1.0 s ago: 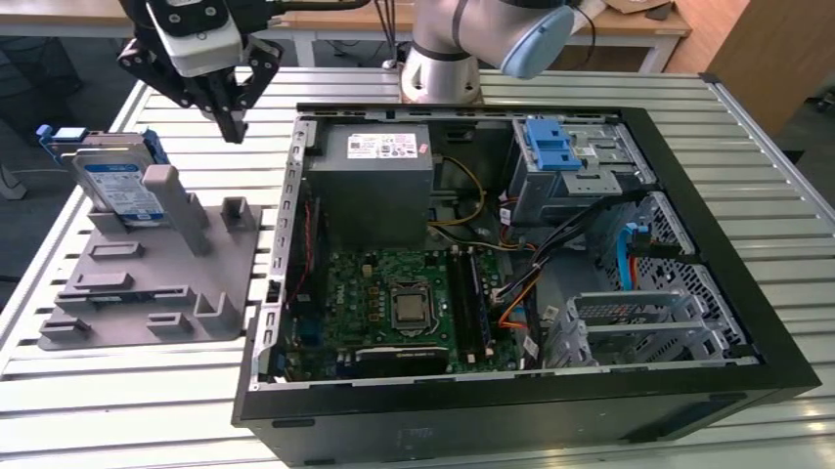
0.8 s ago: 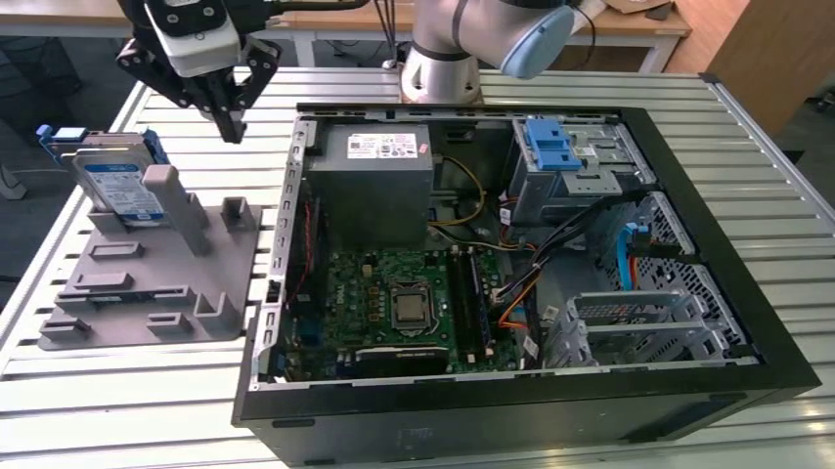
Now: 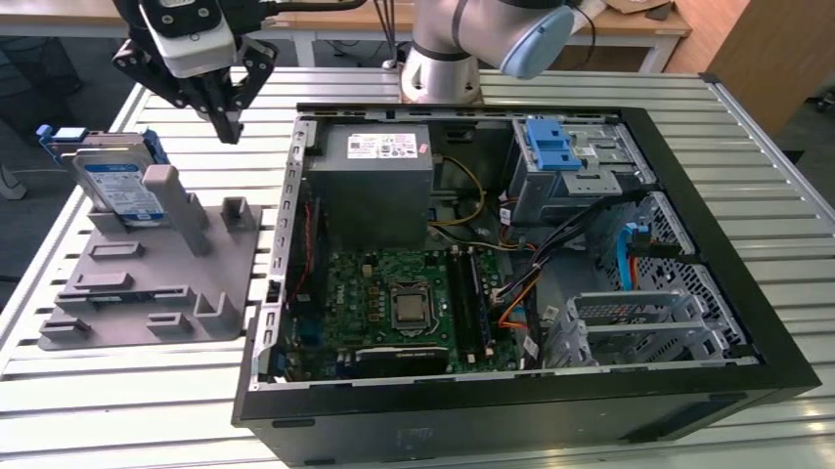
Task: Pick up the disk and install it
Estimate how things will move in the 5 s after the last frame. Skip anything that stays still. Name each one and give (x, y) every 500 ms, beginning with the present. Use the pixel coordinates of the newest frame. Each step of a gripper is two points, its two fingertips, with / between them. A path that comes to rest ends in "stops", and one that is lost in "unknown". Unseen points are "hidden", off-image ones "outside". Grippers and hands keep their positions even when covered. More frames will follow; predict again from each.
black two-finger gripper: (226, 142)/(236, 142) (224, 142)/(234, 142) (222, 142)/(232, 143) (220, 142)/(230, 143) (218, 142)/(228, 143) (215, 143)/(226, 143) (213, 143)/(224, 144) (212, 143)/(222, 144) stops

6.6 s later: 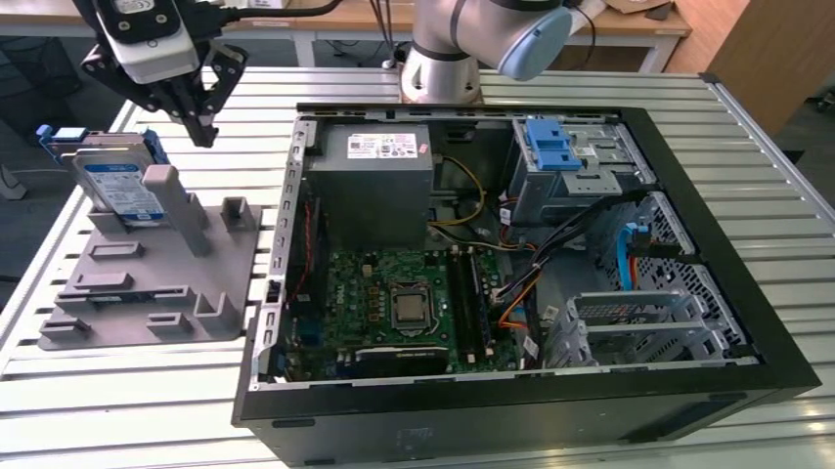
black two-finger gripper: (200, 145)/(210, 146) (197, 145)/(208, 146) (195, 146)/(205, 146) (193, 146)/(203, 146) (191, 146)/(202, 147) (189, 146)/(199, 147) (187, 147)/(197, 147) (185, 147)/(195, 148) stops

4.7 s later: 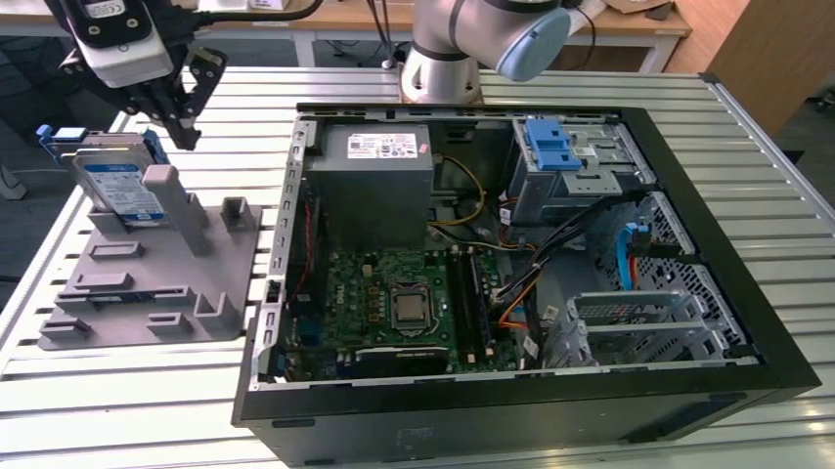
black two-finger gripper: (180, 147)/(190, 149) (179, 148)/(189, 149) (177, 149)/(187, 150) (175, 149)/(186, 150) (173, 149)/(184, 150) (171, 149)/(182, 150) (170, 149)/(180, 151) (168, 150)/(178, 151) stops

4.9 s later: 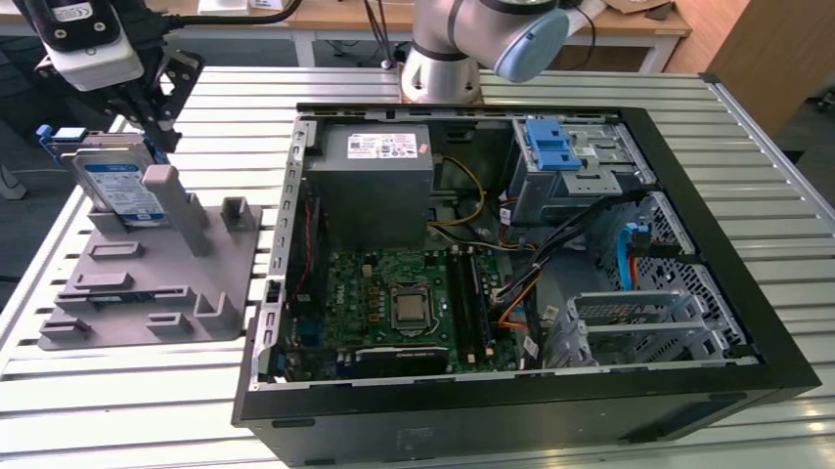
black two-finger gripper: (162, 150)/(172, 151) (159, 151)/(170, 152) (156, 151)/(167, 152) (153, 151)/(163, 152) (149, 151)/(159, 152) (146, 151)/(156, 152) (144, 151)/(154, 152) (141, 151)/(152, 152) (137, 151)/(147, 152) (132, 151)/(142, 152) (127, 150)/(137, 152)

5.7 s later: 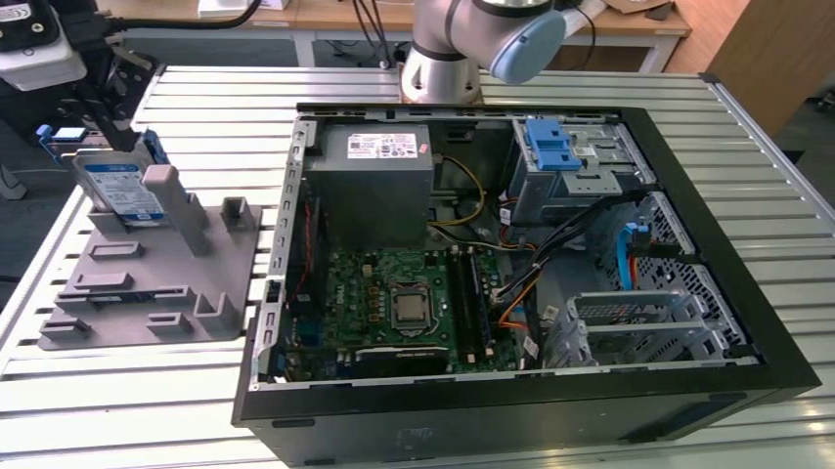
black two-finger gripper: (120, 150)/(130, 151) (117, 150)/(128, 151) (115, 150)/(125, 151) (112, 150)/(123, 151) (107, 149)/(118, 151) (98, 148)/(108, 150) (88, 147)/(98, 149) (82, 146)/(92, 148) (75, 145)/(86, 147) stops

